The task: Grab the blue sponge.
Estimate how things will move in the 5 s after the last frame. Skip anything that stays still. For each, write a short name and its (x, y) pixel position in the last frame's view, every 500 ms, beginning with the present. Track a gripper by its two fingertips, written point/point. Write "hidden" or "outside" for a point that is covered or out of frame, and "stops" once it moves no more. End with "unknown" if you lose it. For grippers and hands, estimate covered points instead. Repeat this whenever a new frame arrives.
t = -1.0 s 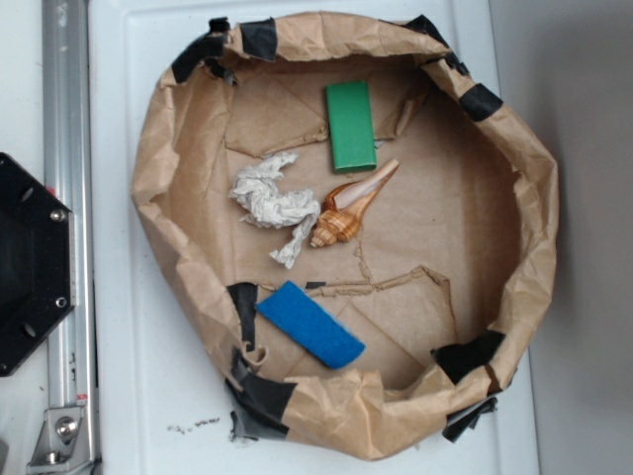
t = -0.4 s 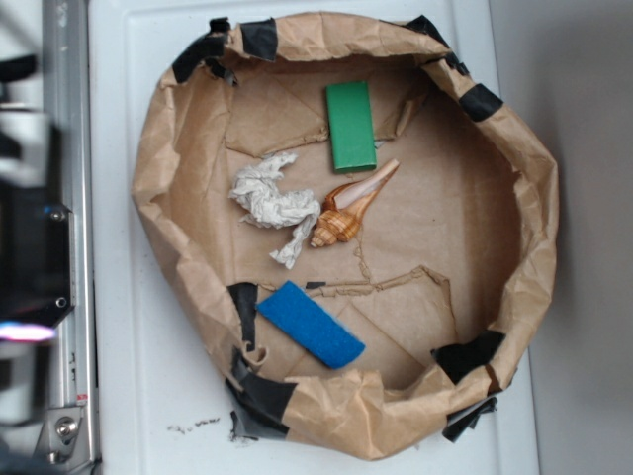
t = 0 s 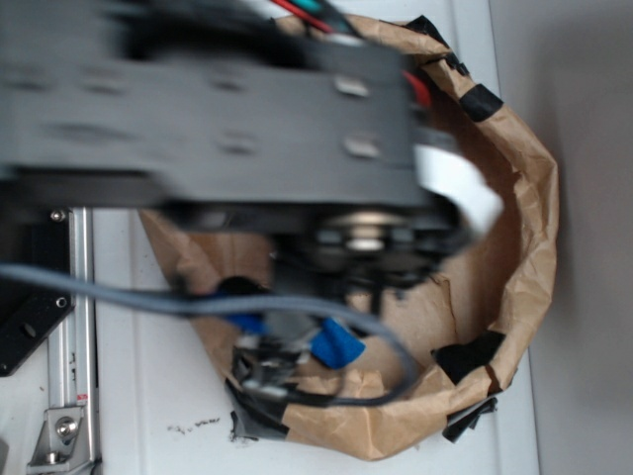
blue sponge: (311, 325) (311, 325) (311, 325) hidden hidden hidden hidden hidden (374, 206) hidden hidden
orange spiral seashell: hidden hidden (346, 206) (340, 205) hidden hidden hidden hidden (334, 186) hidden (311, 199)
black robot gripper: (316, 277)/(321, 193) (309, 303)/(321, 227) (308, 317)/(326, 249) (321, 304)/(338, 245) (354, 249)/(358, 206) (363, 258)/(377, 216) (376, 230)/(383, 183) (346, 231)/(354, 186) (356, 226)/(376, 183) (374, 254)/(381, 208) (376, 228)/(383, 178)

